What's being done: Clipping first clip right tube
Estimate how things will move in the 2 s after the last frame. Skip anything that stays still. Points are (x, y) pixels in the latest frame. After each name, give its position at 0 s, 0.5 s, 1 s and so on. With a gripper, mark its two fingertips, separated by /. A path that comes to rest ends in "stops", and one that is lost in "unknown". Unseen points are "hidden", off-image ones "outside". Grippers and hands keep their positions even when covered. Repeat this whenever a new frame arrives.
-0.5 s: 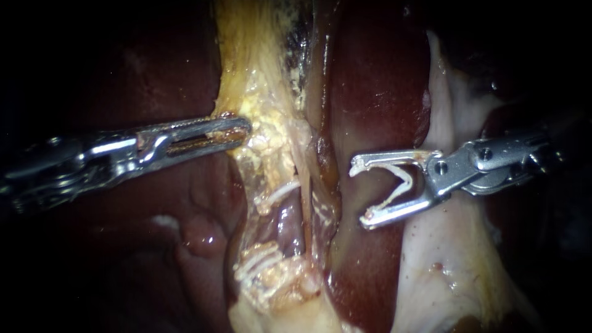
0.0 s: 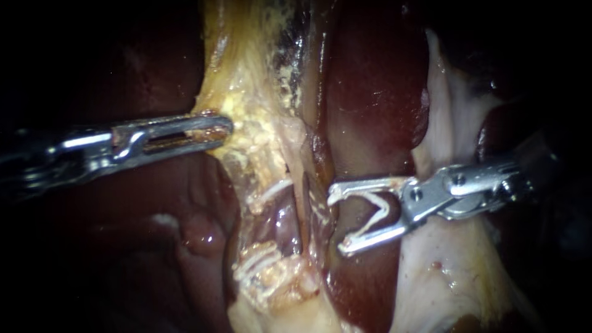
white surgical clip: (363, 216) (332, 240) (322, 252) (311, 263) (301, 274)
yellowish gallbladder tissue with tubes: (265, 130) (248, 128) stops
left gripper: (231, 126)/(228, 135) (203, 125)/(199, 135) stops
right gripper: (330, 192)/(340, 251) (301, 221)/(312, 272) (290, 235)/(302, 283) (279, 248)/(293, 294) (268, 262)/(284, 305)

